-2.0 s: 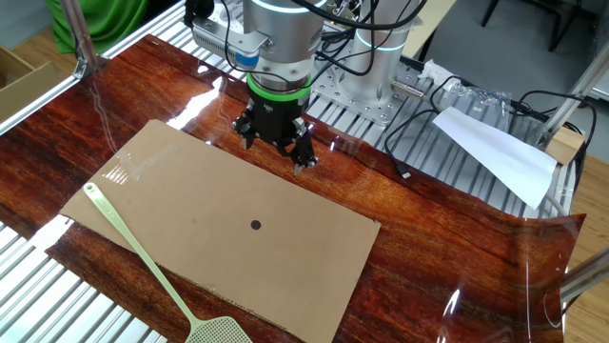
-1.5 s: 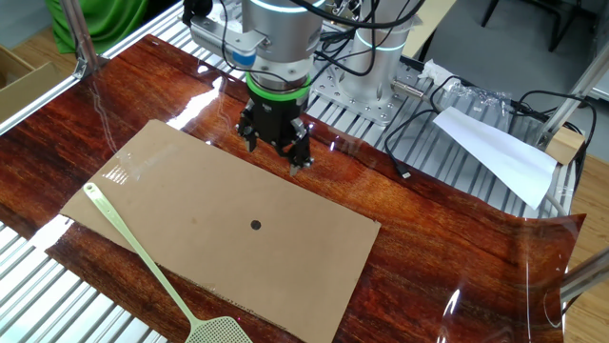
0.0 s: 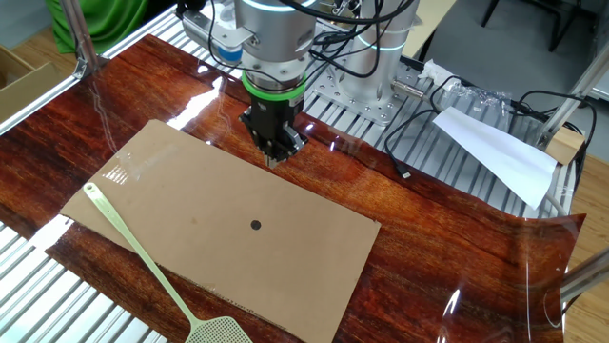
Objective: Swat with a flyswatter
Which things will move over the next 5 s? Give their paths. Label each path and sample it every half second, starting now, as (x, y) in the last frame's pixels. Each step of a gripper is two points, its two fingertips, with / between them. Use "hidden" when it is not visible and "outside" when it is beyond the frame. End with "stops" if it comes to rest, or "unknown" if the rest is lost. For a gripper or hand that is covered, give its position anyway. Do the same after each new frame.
gripper: (273, 164)/(273, 164) (261, 170)/(261, 170) (239, 183)/(239, 183) (217, 194)/(217, 194) (200, 205)/(200, 205) stops

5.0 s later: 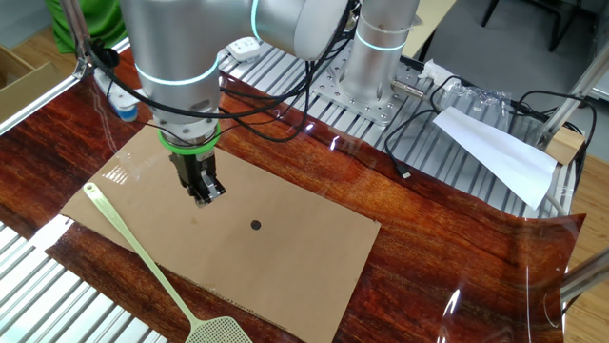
gripper: (201, 204)/(201, 204) (200, 205)/(200, 205) (200, 205)/(200, 205) (184, 215)/(184, 215) (158, 226)/(158, 226) (138, 232)/(138, 232) (128, 231)/(128, 231) (120, 229)/(120, 229) (117, 229)/(117, 229) stops

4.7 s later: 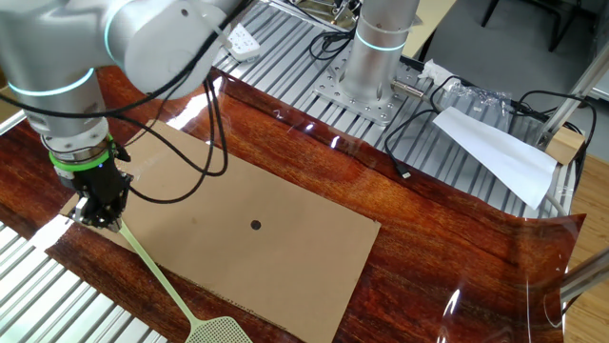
gripper: (115, 228)/(115, 228) (115, 226)/(115, 226) (111, 226)/(111, 226) (112, 229)/(114, 226) (103, 238)/(116, 222) (101, 239)/(120, 215) (100, 240)/(118, 215) (107, 233)/(116, 220) (110, 228)/(110, 227) (111, 224)/(111, 224) (119, 225)/(119, 225)

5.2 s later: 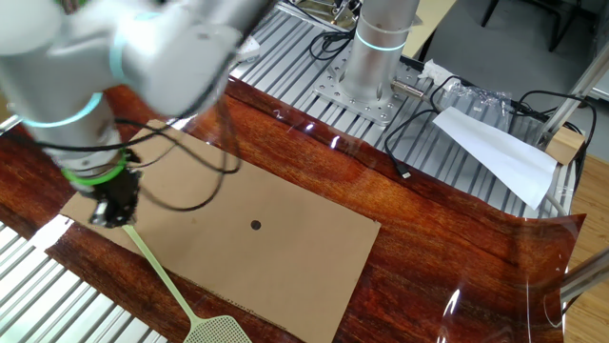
light green flyswatter: (170, 285) (170, 285) (170, 285) (173, 284) (174, 284) (176, 282) (185, 276) (191, 272) (196, 245) (194, 239) (194, 239)
cardboard sheet with black dot: (230, 228) (230, 228) (230, 228) (230, 228) (230, 228) (230, 228) (227, 224) (226, 214) (226, 209) stops
gripper: (130, 221)/(130, 221) (128, 227)/(128, 227) (133, 225)/(135, 223) (131, 235)/(141, 218) (132, 237)/(142, 220) (134, 235)/(143, 221) (135, 233)/(140, 225) (132, 231)/(137, 224) (133, 227)/(136, 221) (130, 224)/(130, 224) (130, 224)/(130, 224)

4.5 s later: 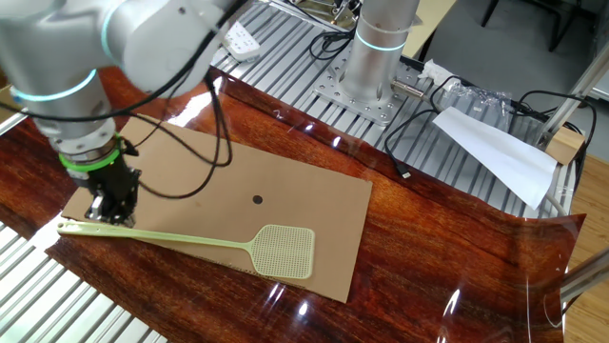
light green flyswatter: (194, 239) (194, 239) (194, 239) (194, 239) (194, 239) (194, 239) (193, 236) (193, 233) (191, 230) (189, 227) (184, 220)
gripper: (130, 224)/(130, 224) (130, 224)/(130, 224) (131, 231)/(134, 222) (129, 238)/(135, 220) (130, 239)/(136, 222) (129, 244)/(137, 219) (131, 239)/(135, 221) (132, 232)/(133, 227) (130, 232)/(131, 226) (127, 226)/(129, 221) (123, 220)/(124, 215)

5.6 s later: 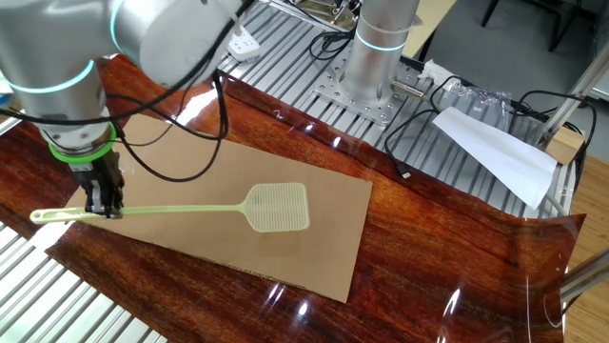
light green flyswatter: (179, 209) (179, 203) (181, 201) (178, 204) (177, 207) (179, 209) (178, 211) (180, 211) (174, 201) (172, 190) (180, 177)
gripper: (117, 214)/(118, 209) (116, 211)/(116, 205) (118, 211)/(118, 205) (118, 210)/(118, 205) (115, 212)/(116, 207) (117, 211)/(118, 205) (116, 211)/(117, 206) (116, 212)/(117, 206) (113, 203)/(114, 198) (111, 189)/(112, 184) (122, 173)/(123, 168)

